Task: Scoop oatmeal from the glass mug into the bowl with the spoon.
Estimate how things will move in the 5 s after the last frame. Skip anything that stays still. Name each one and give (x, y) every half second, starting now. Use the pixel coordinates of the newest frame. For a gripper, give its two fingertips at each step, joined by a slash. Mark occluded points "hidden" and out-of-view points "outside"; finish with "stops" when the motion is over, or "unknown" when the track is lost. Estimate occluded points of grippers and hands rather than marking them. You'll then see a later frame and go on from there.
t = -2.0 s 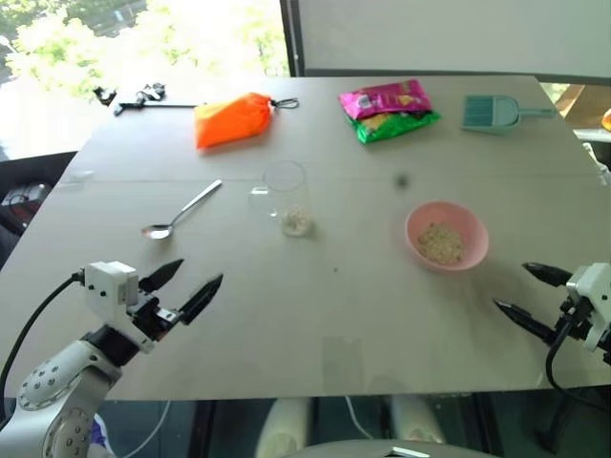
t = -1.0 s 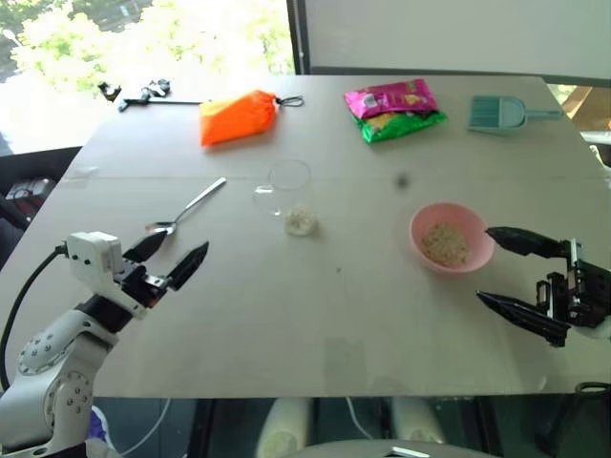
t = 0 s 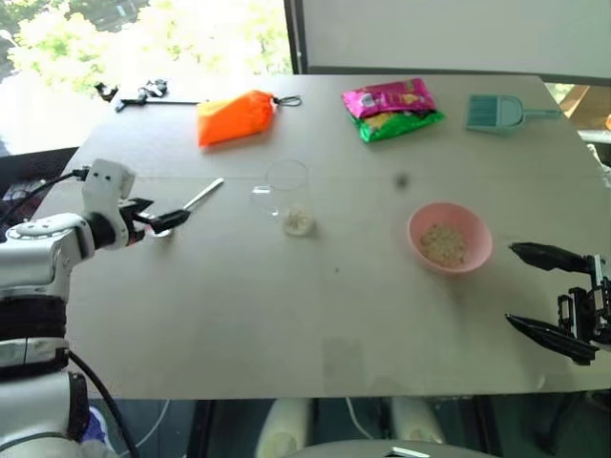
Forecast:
metal spoon: (184, 209) (178, 210) (176, 212) (179, 213) (177, 215) (181, 213) (185, 211) (190, 205) (198, 84) (366, 115) (384, 135)
left gripper: (154, 201)/(190, 213) (169, 205)/(195, 216) (183, 211)/(191, 215) (187, 212)/(195, 216) (182, 198)/(192, 201) (187, 200)/(194, 203) (191, 202)/(196, 205) (198, 198)/(200, 201) (203, 73)/(207, 78) (367, 114)/(369, 119) (383, 132)/(386, 137)
right gripper: (505, 315)/(509, 246) (504, 317)/(511, 251) (502, 318)/(511, 253) (496, 312)/(504, 248) (490, 307)/(497, 245) (483, 301)/(492, 239) (475, 296)/(487, 234) (469, 284)/(483, 225) (464, 229)/(495, 193) (429, 126)/(457, 119) (406, 107)/(414, 123)

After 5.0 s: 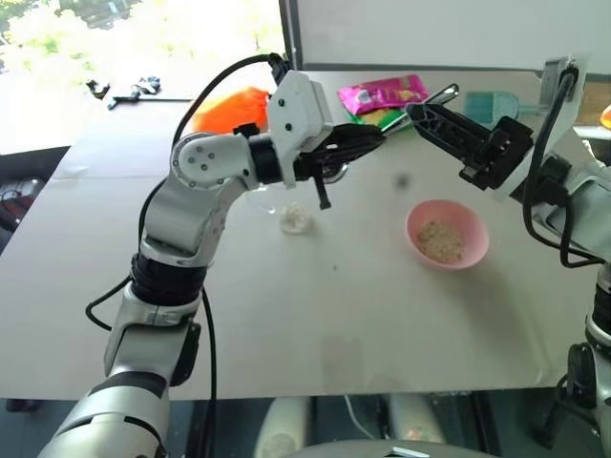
metal spoon: (384, 135) (386, 136) (387, 139) (387, 139) (387, 139) (401, 137) (473, 127) (477, 127) (471, 132) (469, 135) (468, 137)
left gripper: (383, 132)/(386, 137) (386, 135)/(388, 140) (386, 137)/(389, 143) (386, 135)/(390, 145) (384, 129)/(391, 149) (352, 127)/(367, 156) (226, 168)/(247, 177) (229, 190)/(251, 196) (239, 187)/(261, 194) (252, 189)/(264, 191) (258, 187)/(264, 190)
right gripper: (406, 107)/(414, 123) (404, 114)/(411, 125) (404, 123)/(409, 129) (403, 122)/(407, 127) (402, 117)/(406, 123) (417, 112)/(422, 120) (498, 105)/(502, 114) (502, 106)/(506, 115) (495, 111)/(498, 119) (492, 114)/(495, 122) (491, 117)/(495, 125)

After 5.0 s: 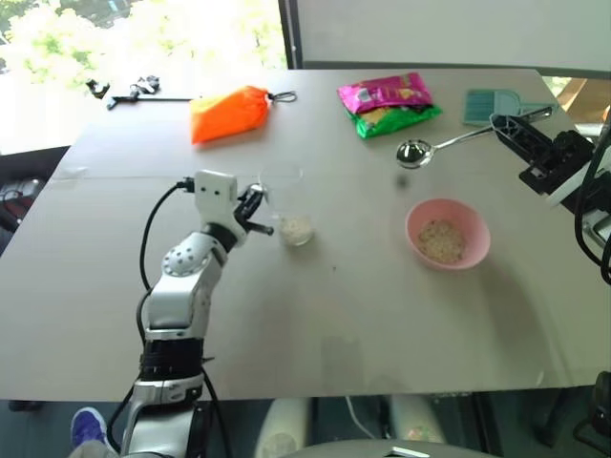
metal spoon: (468, 137) (412, 97) (385, 127) (363, 149) (364, 148) (384, 135) (421, 135) (442, 129) (452, 127) (472, 124) (486, 134)
glass mug: (287, 204) (328, 168) (344, 156) (347, 157) (350, 157) (360, 159) (390, 161) (396, 170) (393, 177) (398, 178) (404, 181)
left gripper: (258, 187)/(264, 190) (303, 135)/(308, 139) (318, 118)/(324, 122) (325, 116)/(330, 120) (329, 112)/(334, 116) (337, 119)/(342, 124) (365, 120)/(369, 125) (376, 134)/(380, 139) (374, 140)/(379, 145) (379, 140)/(384, 145) (387, 138)/(392, 144)
right gripper: (491, 117)/(495, 125) (433, 68)/(438, 79) (393, 109)/(398, 116) (348, 144)/(353, 138) (363, 135)/(367, 140) (394, 113)/(398, 119) (440, 112)/(444, 117) (461, 100)/(465, 107) (472, 97)/(476, 104) (493, 96)/(498, 104) (511, 106)/(516, 114)

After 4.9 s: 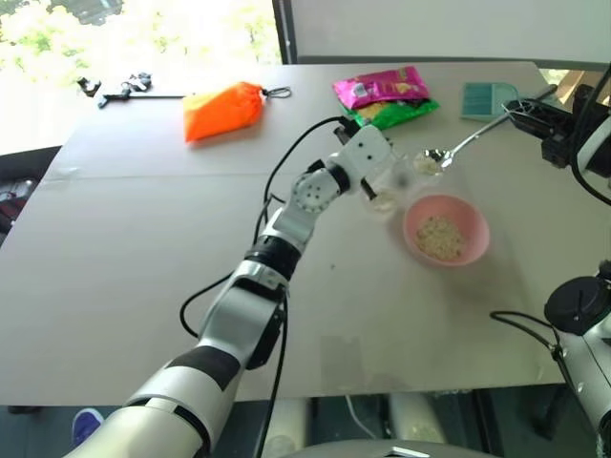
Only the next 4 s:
metal spoon: (479, 133) (515, 138) (498, 170) (478, 196) (453, 167) (427, 138) (392, 135) (343, 155) (293, 175)
glass mug: (404, 180) (403, 181) (399, 180) (391, 178) (382, 172) (373, 166) (358, 165) (321, 173) (283, 182)
left gripper: (388, 138)/(392, 144) (387, 138)/(391, 144) (383, 137)/(388, 143) (378, 136)/(383, 142) (361, 134)/(367, 139) (344, 132)/(351, 136) (325, 136)/(333, 139) (281, 156)/(298, 157) (238, 175)/(263, 175)
right gripper: (503, 105)/(508, 113) (541, 112)/(546, 120) (510, 146)/(515, 153) (476, 177)/(481, 183) (457, 144)/(462, 152) (437, 111)/(442, 120) (419, 115)/(427, 121) (445, 161)/(468, 154) (470, 206)/(509, 187)

